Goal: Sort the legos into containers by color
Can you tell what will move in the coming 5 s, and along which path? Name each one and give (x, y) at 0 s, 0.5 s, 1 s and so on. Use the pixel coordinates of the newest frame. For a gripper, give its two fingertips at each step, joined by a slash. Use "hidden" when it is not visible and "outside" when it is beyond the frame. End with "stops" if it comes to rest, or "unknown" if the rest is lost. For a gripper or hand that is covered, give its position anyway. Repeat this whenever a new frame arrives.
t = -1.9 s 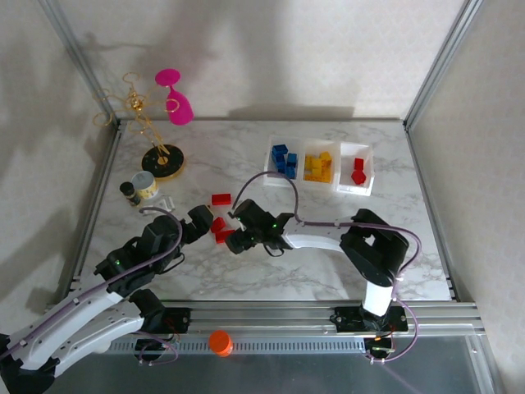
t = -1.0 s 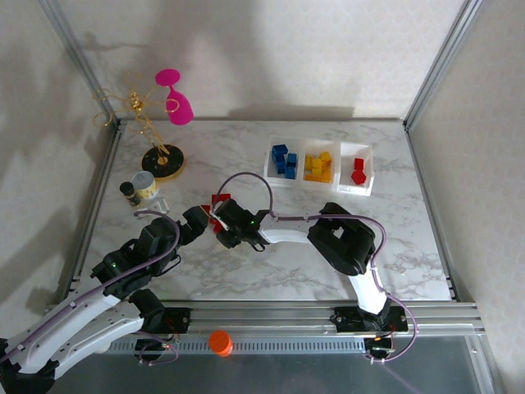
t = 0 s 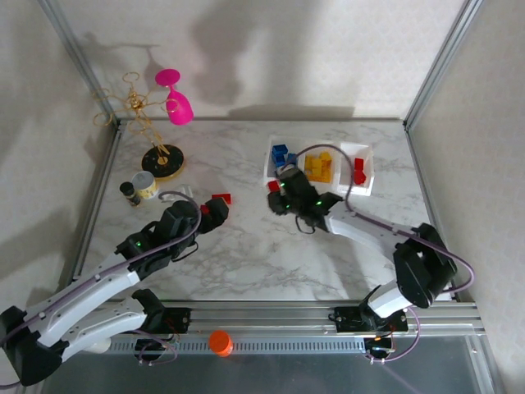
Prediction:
red lego brick: (275, 186) hidden (344, 167) stops
robot's left gripper: (196, 214)/(221, 202) (224, 199)/(248, 190) (226, 197)/(251, 188) (211, 194)/(236, 185) (183, 213)/(207, 200) (170, 222)/(194, 207) stops
robot's right gripper: (272, 199)/(280, 198) (345, 166)/(353, 169) (346, 158)/(360, 164) (298, 163)/(317, 166) (241, 214)/(261, 206) (218, 229)/(236, 220) (213, 219)/(227, 213) (217, 218)/(226, 214) (219, 212)/(231, 208) (209, 210)/(225, 204) (205, 212)/(220, 207)

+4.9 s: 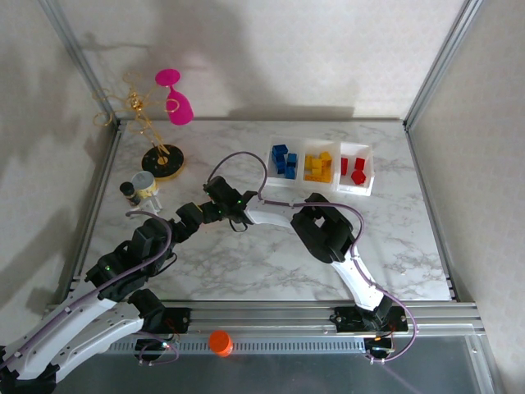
robot's left gripper: (170, 221)/(193, 206) (170, 221)/(193, 206) (178, 218)/(201, 203) (209, 207)/(233, 197) (219, 197)/(243, 188) (205, 199)/(229, 189) (178, 215)/(202, 202) (168, 220)/(192, 204) (167, 220)/(191, 204) (169, 219)/(193, 204) (194, 211)/(219, 199)
robot's right gripper: (204, 213)/(220, 207) (210, 212)/(222, 207) (235, 204)/(246, 201) (330, 162)/(341, 167) (346, 153)/(361, 160) (304, 154)/(325, 159) (235, 203)/(256, 195) (218, 201)/(237, 191) (221, 194)/(231, 188) (232, 193)/(239, 189) (299, 170)/(308, 171)

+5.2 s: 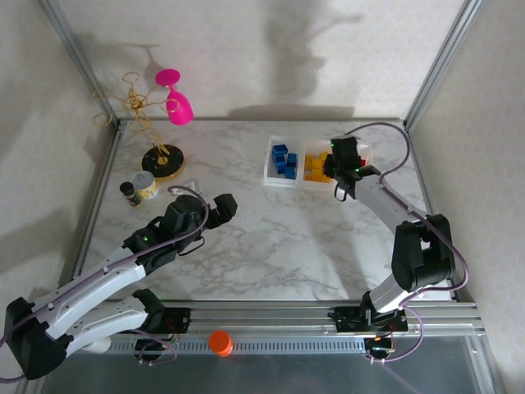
robot's left gripper: (206, 208)/(231, 198) (220, 201)/(245, 193) (215, 199)/(241, 191) (185, 205)/(209, 193) (161, 218)/(185, 203) (156, 220)/(181, 203) (160, 218)/(184, 201) (164, 216)/(188, 200) (204, 205)/(229, 195) (231, 202)/(256, 197) (222, 193)/(249, 188)
robot's right gripper: (332, 164)/(340, 166) (348, 159)/(359, 163) (324, 157)/(341, 162) (248, 191)/(269, 189) (200, 214)/(222, 208) (192, 214)/(214, 206) (209, 214)/(219, 210) (224, 213)/(231, 210) (298, 176)/(306, 177) (351, 164)/(359, 167) (347, 156)/(374, 165)

